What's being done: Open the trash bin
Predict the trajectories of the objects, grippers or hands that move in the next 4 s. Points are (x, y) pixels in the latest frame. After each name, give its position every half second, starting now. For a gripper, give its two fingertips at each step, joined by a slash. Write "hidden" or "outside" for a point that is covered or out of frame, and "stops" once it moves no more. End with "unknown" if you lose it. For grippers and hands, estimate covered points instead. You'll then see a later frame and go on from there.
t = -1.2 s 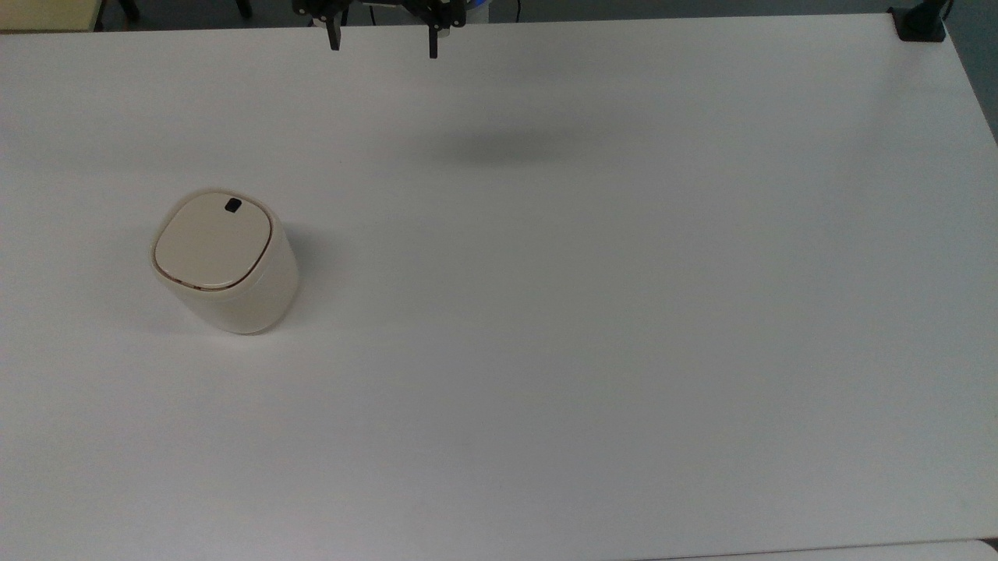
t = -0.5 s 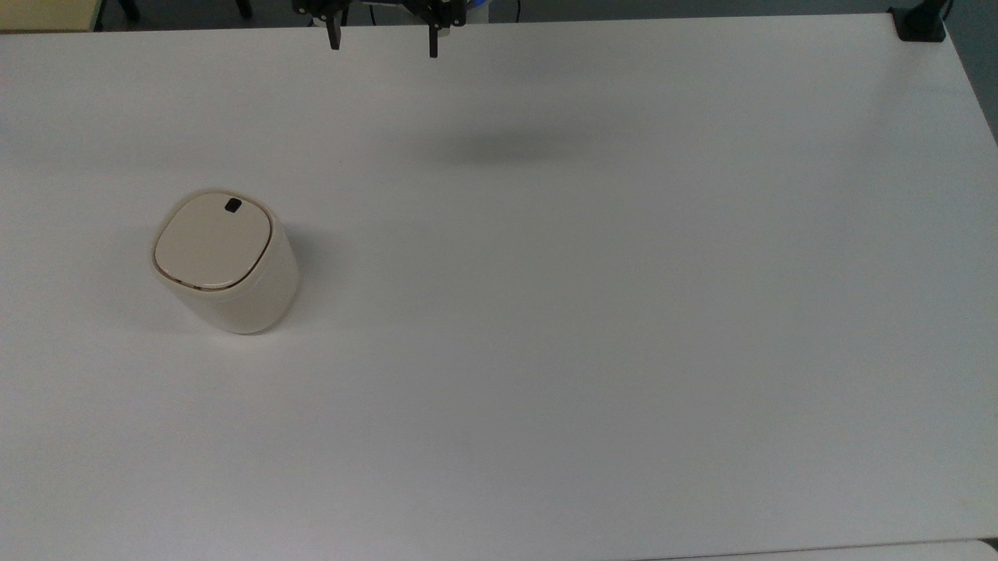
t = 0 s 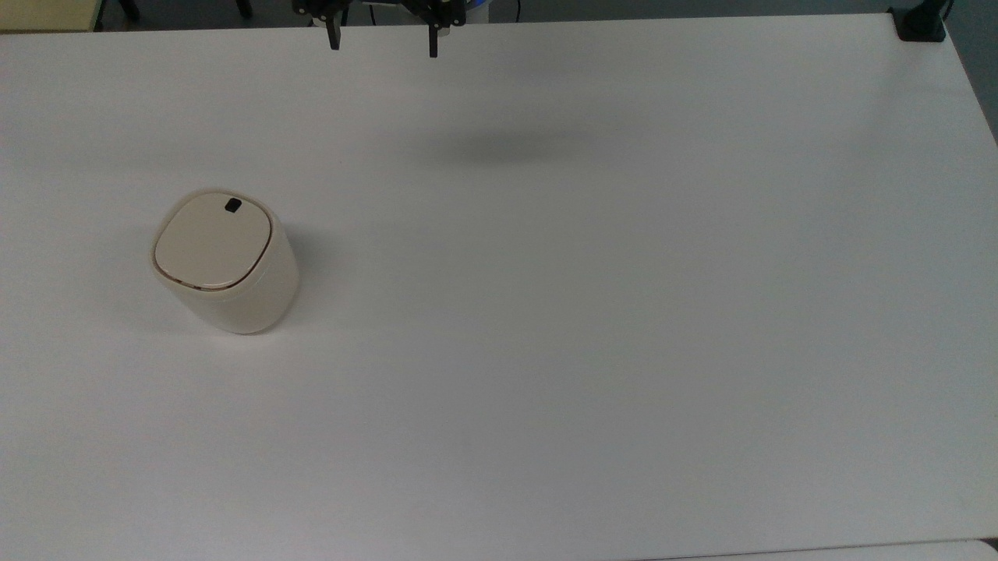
gripper: (341, 45)/(431, 52) (371, 58)/(402, 59) (369, 60)/(370, 60) (234, 86)/(234, 86) (167, 121)/(167, 121) (168, 171)/(169, 172) (226, 205)/(226, 205) (233, 220)/(233, 220) (301, 151)/(303, 152)

